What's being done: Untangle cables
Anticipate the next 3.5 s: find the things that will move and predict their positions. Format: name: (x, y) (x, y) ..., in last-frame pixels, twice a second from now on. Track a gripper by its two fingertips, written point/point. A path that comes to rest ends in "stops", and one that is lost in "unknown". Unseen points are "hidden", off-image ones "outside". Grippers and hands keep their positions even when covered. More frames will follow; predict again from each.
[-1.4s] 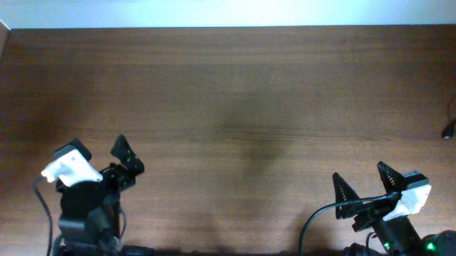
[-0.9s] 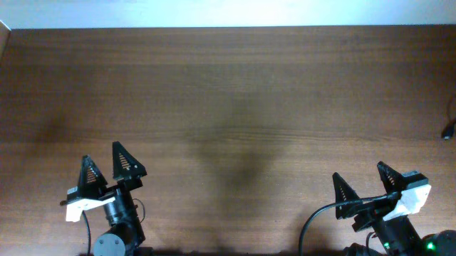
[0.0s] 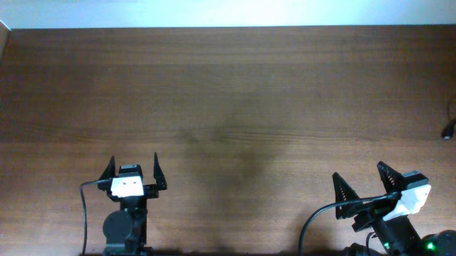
robot's right gripper: (335, 174)/(376, 163) (335, 174)/(376, 163) (342, 163)/(386, 155) (339, 146)/(379, 146) (334, 153)/(374, 154) stops

